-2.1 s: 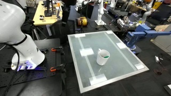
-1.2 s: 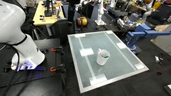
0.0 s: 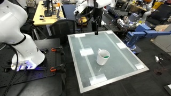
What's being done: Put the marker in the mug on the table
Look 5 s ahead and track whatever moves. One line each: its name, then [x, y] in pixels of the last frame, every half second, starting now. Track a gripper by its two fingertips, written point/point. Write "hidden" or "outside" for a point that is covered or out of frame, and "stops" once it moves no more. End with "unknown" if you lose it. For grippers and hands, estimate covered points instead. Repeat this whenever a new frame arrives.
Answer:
gripper: [97, 34]/[100, 27] [97, 41]/[102, 34] [96, 46]/[101, 39] [96, 46]/[101, 39] [96, 47]/[101, 40] [98, 47]/[101, 43] [100, 49]/[102, 44] [102, 51]/[105, 48] [103, 53]/[105, 50] [103, 55]/[104, 52] [103, 55]/[105, 53]

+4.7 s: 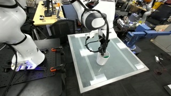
marker with green cap: [104, 58] [104, 58] [104, 58] [104, 58] [104, 58] [104, 58] [104, 58] [104, 58] [105, 57] [105, 55] [106, 52]
gripper: [103, 55]/[104, 52] [103, 55]/[105, 53] [103, 56]/[105, 54] [104, 57]/[106, 55] [105, 58]/[106, 55] [105, 58]/[106, 56] [106, 58]/[106, 57] [106, 57]/[107, 56] [107, 56]/[108, 55] [107, 54]/[108, 53] [107, 50]/[108, 49]

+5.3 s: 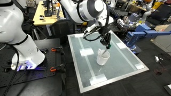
marker with green cap: [107, 50] [110, 46] [110, 42] [108, 38] [104, 36] [99, 33] [97, 32] [95, 32] [93, 36] [91, 39] [91, 41]
gripper: [109, 48]/[109, 47] [111, 44]/[112, 43] [113, 40]/[113, 38] [110, 36]/[110, 35] [106, 34]/[107, 33] [102, 31]/[102, 30] [99, 31]/[99, 30] [98, 31]/[98, 31] [96, 35]/[96, 34] [94, 39]/[94, 38] [93, 40]/[94, 37]

